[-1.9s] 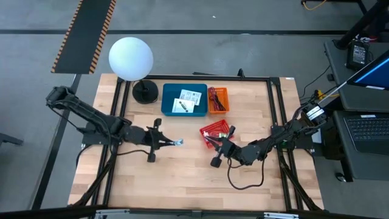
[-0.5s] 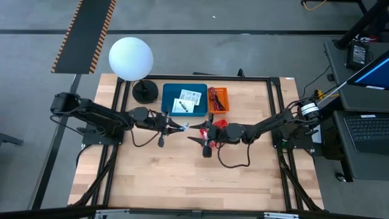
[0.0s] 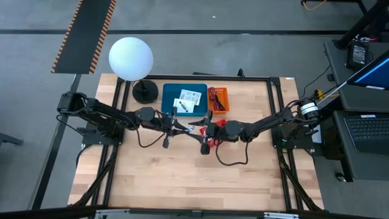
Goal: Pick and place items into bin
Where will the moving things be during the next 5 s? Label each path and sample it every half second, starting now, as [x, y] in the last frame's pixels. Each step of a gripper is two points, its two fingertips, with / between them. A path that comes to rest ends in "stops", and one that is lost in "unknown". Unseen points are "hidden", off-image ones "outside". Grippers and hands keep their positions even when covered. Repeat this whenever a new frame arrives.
white bundled cable: [188, 130] [190, 129] [195, 125] [201, 121] [210, 106] [215, 97] hidden hidden hidden hidden hidden
robot's left gripper: [190, 131]/[190, 132] [190, 131]/[190, 132] [190, 129]/[190, 132] [180, 128]/[180, 130] [173, 124]/[173, 124] stops
robot's right gripper: [187, 133]/[188, 125] [187, 131]/[188, 127] [188, 130]/[188, 129] [196, 121]/[197, 120] [208, 108]/[208, 107] [213, 101]/[214, 100] [215, 101]/[216, 101] [215, 101]/[215, 101] [214, 102]/[218, 99] [210, 101]/[210, 100] [202, 123]/[202, 122]

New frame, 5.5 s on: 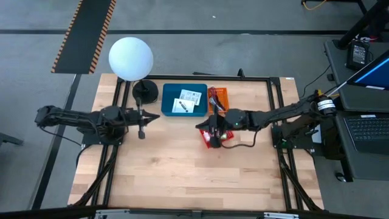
robot's left gripper: [161, 117]/[161, 117] [152, 111]/[152, 111] stops
robot's right gripper: [196, 127]/[196, 127] [204, 117]/[204, 117] [226, 111]/[226, 111] [234, 115]/[234, 115] [240, 119]/[240, 119] [240, 122]/[240, 122] [239, 126]/[239, 126] [239, 126]/[239, 126] [244, 128]/[244, 128] [245, 132]/[245, 132] [245, 132]/[245, 132]

